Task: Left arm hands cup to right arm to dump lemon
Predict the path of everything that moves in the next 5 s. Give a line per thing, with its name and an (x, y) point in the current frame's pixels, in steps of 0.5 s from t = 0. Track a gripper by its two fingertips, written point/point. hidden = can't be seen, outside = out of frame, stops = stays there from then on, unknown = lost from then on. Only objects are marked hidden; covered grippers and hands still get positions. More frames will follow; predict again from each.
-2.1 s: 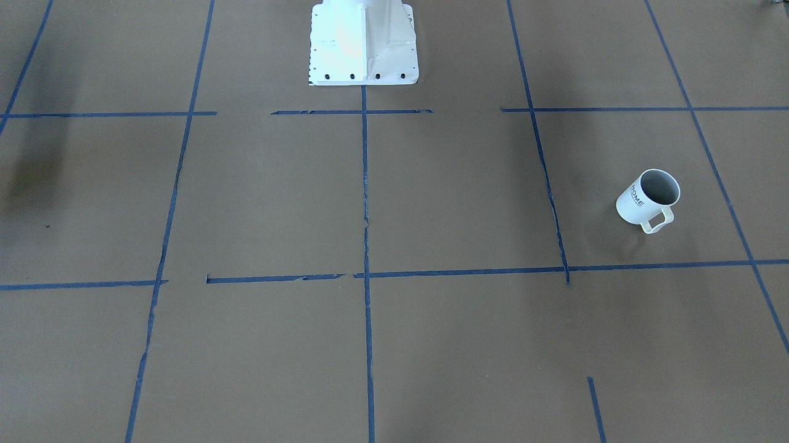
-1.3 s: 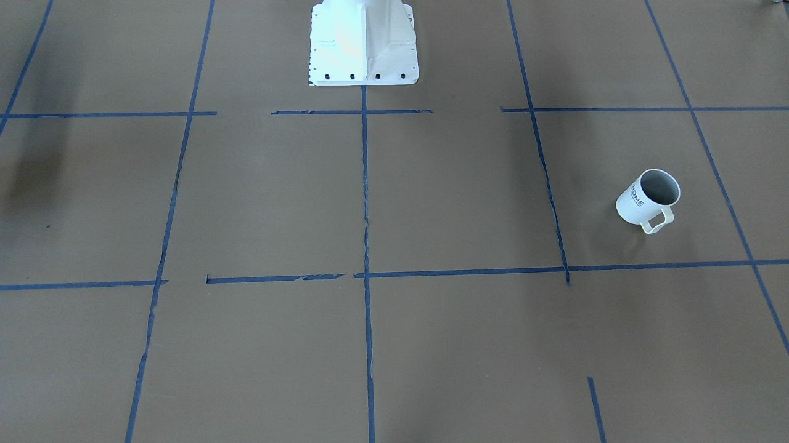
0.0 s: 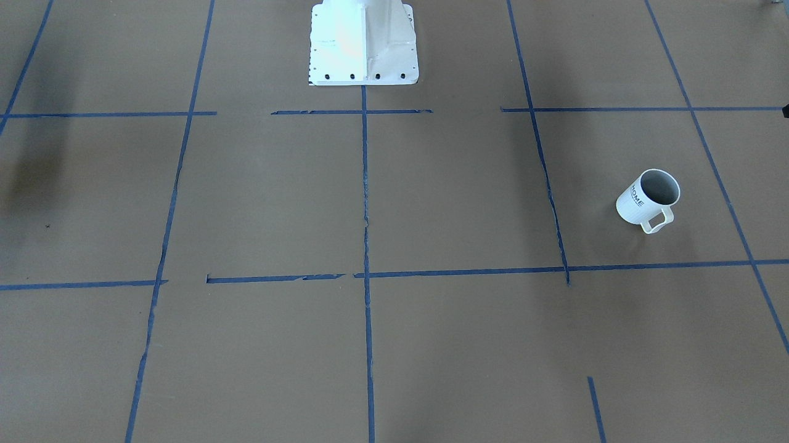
white mug: (647, 201) (647, 201) (647, 201) (647, 201) (638, 202) (606, 208) (573, 213) (484, 194) (394, 176) (361, 183) (327, 189)
yellow-green lemon: hidden hidden hidden hidden hidden hidden hidden hidden (398, 174) (364, 179) (329, 184)
robot's left gripper: outside/(785, 115) (770, 144)/(728, 140) (698, 171)/(659, 166) (689, 180)/(652, 177) (687, 184)/(654, 185) (657, 200)/(654, 201) (595, 203)/(594, 203) (483, 168)/(481, 168) (416, 162)/(414, 162) (381, 169)/(379, 169) (345, 174)/(343, 174)
robot's right gripper: outside outside outside outside outside outside outside (23, 154)/outside (83, 152)/(36, 179) (136, 136)/(89, 171) (186, 129)/(137, 163)

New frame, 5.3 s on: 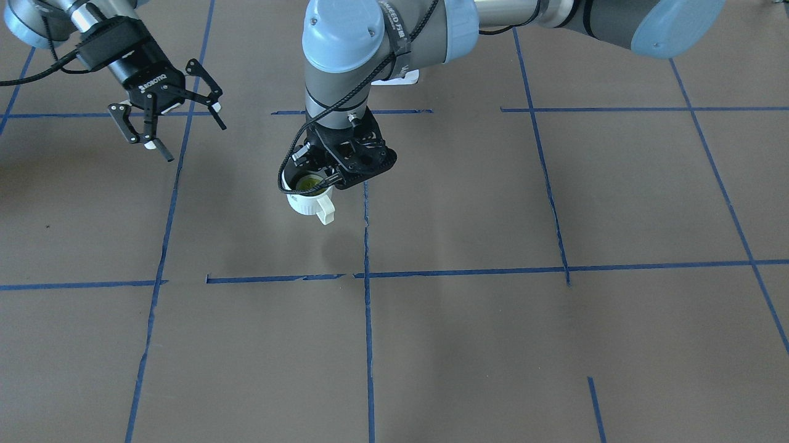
white mug: (308, 193) (299, 187) (290, 180) (282, 173) (279, 165) (276, 155) (270, 144) (268, 138) (267, 136) (242, 137) (187, 143)
yellow-green lemon: (309, 187) (300, 180) (290, 172) (282, 165) (280, 156) (277, 147) (273, 137) hidden hidden hidden hidden
robot's left gripper: (327, 173)/(325, 174) (308, 168)/(306, 169) (302, 158)/(300, 159) (297, 146)/(295, 147) (295, 140)/(293, 141) (293, 133)/(291, 134) (288, 123)/(286, 124) (287, 112)/(285, 113) (290, 108)/(283, 110) (310, 91)/(262, 105) (336, 77)/(281, 86)
robot's right gripper: (225, 131)/(176, 160) (279, 125)/(232, 145) (289, 125)/(243, 142) (296, 123)/(250, 141) (295, 127)/(248, 143) (294, 128)/(247, 144) (292, 132)/(245, 146) (292, 134)/(244, 148) (289, 138)/(246, 151) (287, 140)/(243, 152) (272, 148)/(226, 158)

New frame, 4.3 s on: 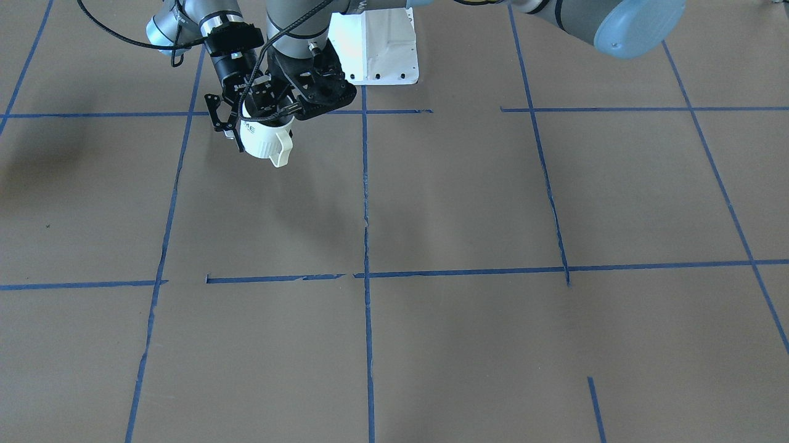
white mug: (266, 134) (211, 140) (155, 146) (98, 151) (37, 152) (1, 153) hidden hidden hidden hidden hidden
robot's left gripper: (303, 102)/(271, 113) (321, 76)/(269, 87) (357, 88)/(303, 98) (384, 92)/(334, 103) (386, 92)/(335, 103) (386, 93)/(336, 103) (387, 96)/(337, 107) (387, 98)/(337, 109) (388, 100)/(337, 111) (390, 105)/(339, 114) (392, 106)/(341, 116)
robot's right gripper: (288, 139)/(245, 151) (281, 143)/(237, 154) (241, 160)/(193, 169) (130, 166)/(84, 176) (35, 152)/(16, 173) outside outside outside outside outside outside

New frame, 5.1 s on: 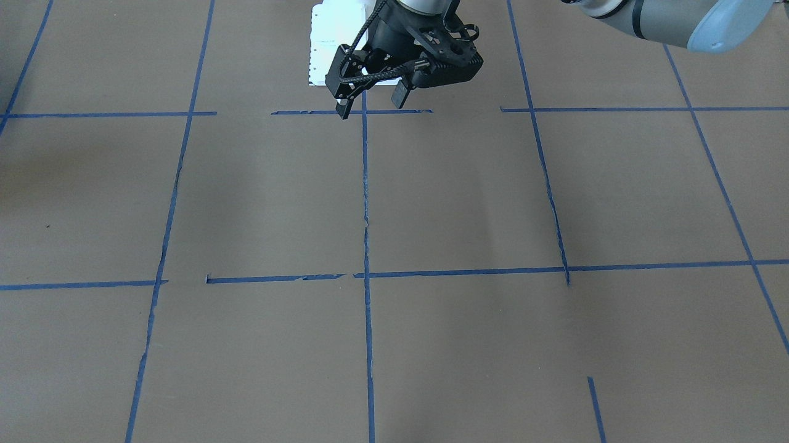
white mug: hidden hidden hidden hidden (216, 175) (249, 162) (295, 145) (298, 140) (302, 136) (303, 132) (314, 134)
robot's left gripper: (393, 107)/(342, 117) (398, 110)/(348, 120) (399, 111)/(350, 122) (401, 113)/(351, 123) (403, 127)/(350, 137) (374, 140)/(317, 149) (357, 131)/(303, 136) (352, 123)/(301, 122) (339, 121)/(309, 120) (327, 123)/(324, 123) (330, 120)/(327, 120)
robot's right gripper: outside outside outside (71, 202)/(93, 212) (224, 201)/(184, 204) (292, 176)/(243, 174) (314, 162)/(265, 160) (324, 156)/(274, 155) (325, 156)/(274, 155) (324, 157)/(273, 156) (324, 165)/(273, 164)

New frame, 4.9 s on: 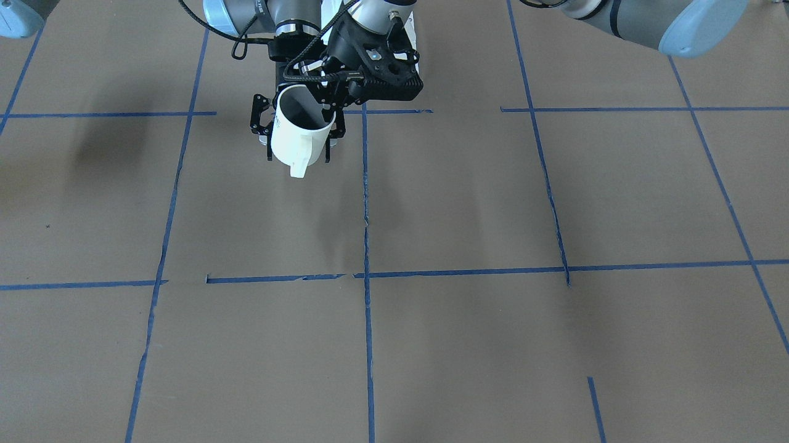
white mug: (302, 129) (343, 144) (408, 159) (533, 172) (657, 186) (651, 186) (648, 187) stops
robot's left gripper: (328, 120)/(325, 120) (371, 137)/(368, 137) (510, 166)/(507, 166) (644, 178)/(641, 178) (682, 181)/(680, 181) (675, 180)/(672, 180) (678, 181)/(664, 180) (728, 176)/(686, 172) outside/(760, 153) outside outside
robot's right gripper: (324, 162)/(272, 160) (320, 169)/(269, 168) (275, 187)/(224, 188) (212, 201)/(157, 203) (165, 201)/(110, 203) (131, 191)/(78, 192) (96, 186)/(42, 187) (21, 168)/outside outside outside outside

